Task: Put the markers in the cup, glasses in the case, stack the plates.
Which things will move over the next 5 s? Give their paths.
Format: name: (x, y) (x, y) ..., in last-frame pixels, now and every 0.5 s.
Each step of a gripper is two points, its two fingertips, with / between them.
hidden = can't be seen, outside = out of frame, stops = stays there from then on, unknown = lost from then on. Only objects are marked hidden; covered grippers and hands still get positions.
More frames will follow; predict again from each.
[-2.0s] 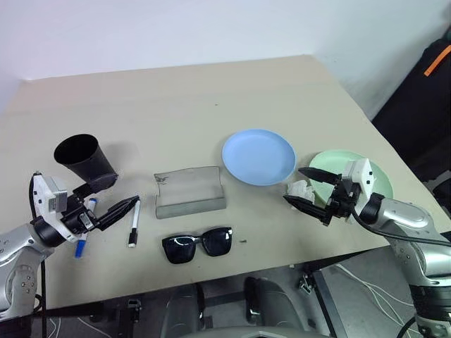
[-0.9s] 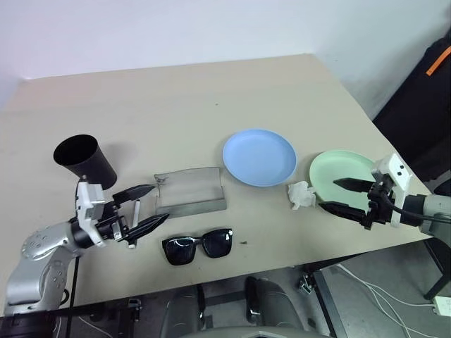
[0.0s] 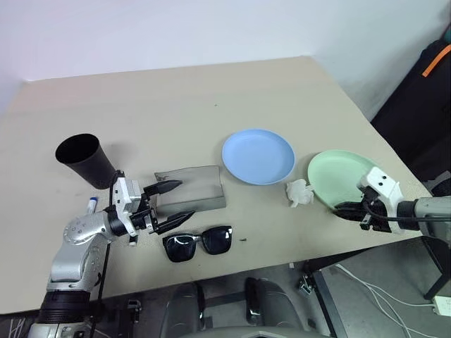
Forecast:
green plate: (349, 180) (350, 178) (363, 97) (319, 121) (274, 145) (253, 154) stops
crumpled white tissue: (300, 194) (300, 194) (300, 194) (300, 194) (300, 194) (300, 194) (299, 193) (298, 193) (289, 183) (268, 165) (253, 152)
left gripper: (183, 182)/(195, 211) (189, 177)/(202, 206) (190, 171)/(203, 199) (180, 172)/(194, 200) (171, 173)/(186, 200) (168, 170)/(183, 197) (169, 169)/(184, 196) (170, 169)/(184, 196) (164, 172)/(180, 199) (150, 180)/(168, 206) (141, 186)/(160, 212)
right gripper: (335, 206)/(333, 213) (344, 197)/(342, 201) (352, 118)/(349, 124) (313, 143)/(311, 149) (274, 169)/(272, 173) (262, 179)/(262, 188) (276, 184)/(274, 193) (290, 188)/(286, 199) (290, 184)/(286, 190) (271, 157)/(264, 168) (252, 146)/(243, 164)

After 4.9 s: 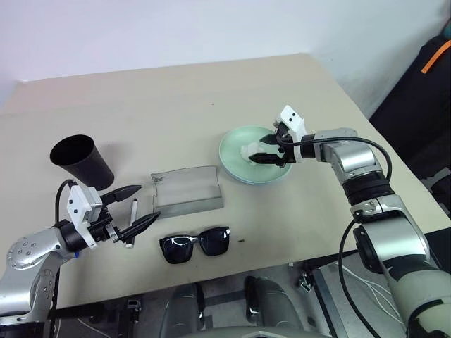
black sunglasses: (197, 245) (197, 245) (197, 245) (197, 245) (195, 246) (192, 240) (184, 217) (177, 195) (178, 193) (181, 198) (183, 199)
left gripper: (142, 187)/(161, 213) (138, 183)/(156, 209) (139, 183)/(157, 208) (144, 185)/(162, 210) (148, 188)/(166, 213) (142, 190)/(161, 215) (126, 194)/(147, 217) (109, 199)/(133, 220) (110, 199)/(135, 220) (116, 197)/(141, 218) (122, 197)/(145, 218)
right gripper: (259, 140)/(248, 158) (224, 168)/(221, 191) (203, 203)/(208, 228) (196, 227)/(205, 253) (193, 241)/(198, 256) (189, 237)/(191, 242) (182, 214)/(183, 220) (175, 191)/(176, 197) (176, 189)/(176, 198) (178, 194)/(179, 207) (172, 176)/(170, 192)

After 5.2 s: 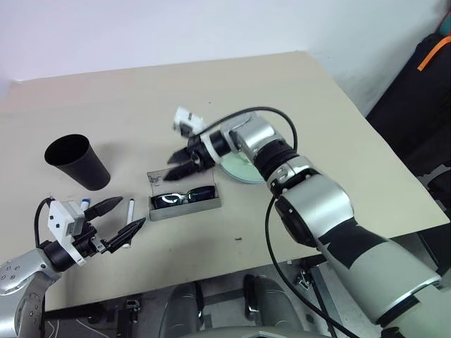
gray glasses case: (183, 192) (182, 192) (180, 197) (182, 204) stops
left gripper: (123, 198)/(146, 218) (121, 197)/(144, 218) (116, 200)/(139, 221) (110, 200)/(134, 218) (103, 202)/(128, 219) (90, 204)/(118, 219) (72, 215)/(105, 222) (54, 227)/(92, 225) (48, 230)/(89, 225) outside outside
right gripper: (167, 163)/(163, 180) (183, 139)/(185, 142) (186, 169)/(187, 172) (188, 185)/(189, 188) (180, 187)/(180, 191) (184, 196)/(184, 202) (194, 168)/(194, 186) (204, 139)/(204, 170) (208, 130)/(207, 164) (212, 132)/(210, 164) (215, 134)/(212, 165)

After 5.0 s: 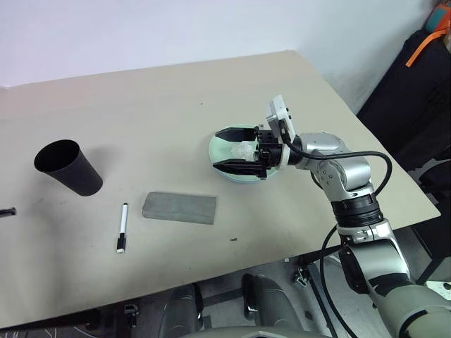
marker with blue cap: hidden hidden hidden (50, 130) (71, 154) (73, 160) stops
marker with black cap: (130, 224) (130, 224) (130, 224) (130, 224) (130, 224) (130, 224) (130, 224) (130, 224) (125, 221) (133, 187) (53, 75)
left gripper: outside outside outside (43, 125)/(56, 125) (48, 153)/(77, 156) (58, 191)/(97, 193) (87, 215)/(121, 217) (120, 225)/(138, 225) (124, 223)/(129, 224) (131, 188)/(137, 191) (51, 78)/(61, 80)
right gripper: (215, 134)/(212, 165) (217, 132)/(214, 162) (221, 130)/(216, 160) (224, 128)/(218, 158) (223, 128)/(218, 158) (222, 128)/(218, 158) (222, 129)/(218, 159) (225, 132)/(221, 161) (227, 132)/(222, 161) (225, 133)/(222, 163) (222, 134)/(220, 165)

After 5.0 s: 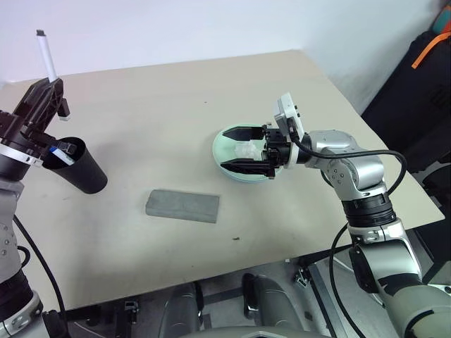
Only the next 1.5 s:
marker with black cap: (53, 75) (37, 108) (62, 132) hidden
left gripper: (51, 78)/(61, 80) (36, 109)/(45, 110) (60, 132)/(68, 132) (52, 128)/(82, 132)

